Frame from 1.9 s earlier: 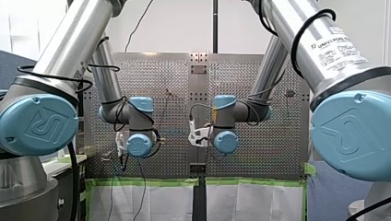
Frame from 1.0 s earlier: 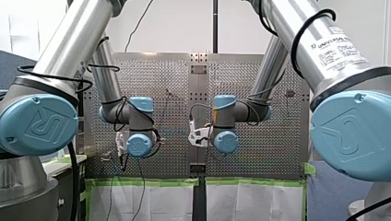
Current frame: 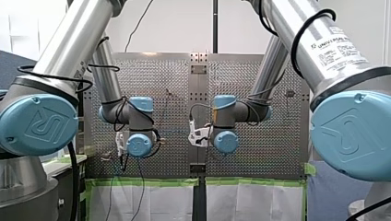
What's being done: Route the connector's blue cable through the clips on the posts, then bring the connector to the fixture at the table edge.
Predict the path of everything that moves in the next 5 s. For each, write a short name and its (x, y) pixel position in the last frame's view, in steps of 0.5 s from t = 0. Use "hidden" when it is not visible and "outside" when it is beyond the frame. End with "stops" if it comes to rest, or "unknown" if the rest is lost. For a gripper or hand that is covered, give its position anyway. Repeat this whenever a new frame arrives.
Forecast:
blue cable with connector: (141, 171) (141, 171) (141, 171) (141, 171) (140, 172) (140, 173) (140, 173) (139, 173) (137, 172) (140, 165) (142, 158)
robot's left gripper: (154, 135) (154, 135) (154, 135) (154, 135) (154, 135) (154, 135) (154, 135) (151, 132) (148, 138) (149, 130) (149, 112)
robot's right gripper: (210, 130) (210, 130) (210, 130) (210, 130) (210, 130) (210, 131) (212, 149) (212, 150) (212, 150) (218, 136) (213, 113)

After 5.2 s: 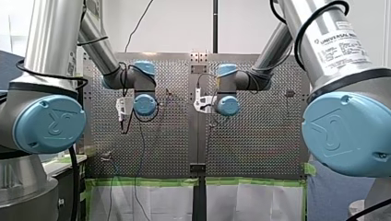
blue cable with connector: (142, 156) (142, 154) (142, 151) (142, 150) (141, 150) (141, 149) (140, 149) (142, 149) (146, 148) stops
robot's left gripper: (149, 104) (150, 98) (151, 93) (151, 94) (152, 94) (153, 92) (152, 95) (153, 95) (154, 97) (153, 102) (157, 97)
robot's right gripper: (212, 104) (214, 87) (214, 90) (214, 90) (216, 89) (219, 89) (221, 93) stops

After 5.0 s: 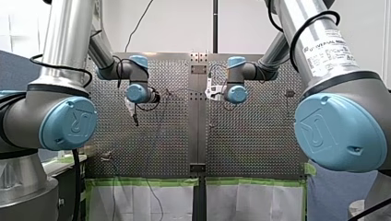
blue cable with connector: (148, 147) (150, 147) (152, 147) (153, 147) (154, 147) stops
robot's left gripper: (157, 97) (162, 94) (163, 94) (164, 94) (166, 93) (175, 93) (186, 87) (189, 89) (180, 89) stops

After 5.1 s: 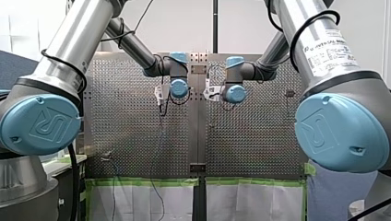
robot's left gripper: (181, 91) (179, 91) (178, 92) (183, 100) (184, 109) (188, 118) (190, 123) (192, 129) (194, 130) (197, 129) (198, 130)
robot's right gripper: (219, 93) (219, 94) (219, 95) (222, 103) (225, 110) (228, 115) (233, 122) (237, 127) (240, 128) (245, 127) (250, 127)

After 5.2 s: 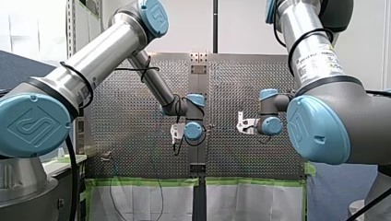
robot's left gripper: (199, 130) (198, 128) (198, 127) (199, 127) (202, 129) (205, 128) (208, 128) (212, 127) stops

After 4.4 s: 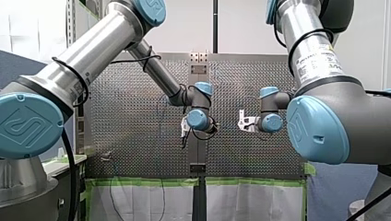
blue cable with connector: (161, 145) (161, 145) (161, 145) (161, 145) (161, 145) (161, 145) (161, 145) (161, 145) (162, 142) (165, 138) (167, 132)
robot's left gripper: (213, 127) (213, 127) (215, 127) (209, 119) (199, 109) (197, 99) (192, 96) (189, 109) (185, 115) (177, 126) (168, 138)
robot's right gripper: (253, 125) (254, 125) (255, 125) (255, 125) (255, 125) (255, 125) (255, 125) (255, 124) (258, 112) (269, 96) (290, 84)

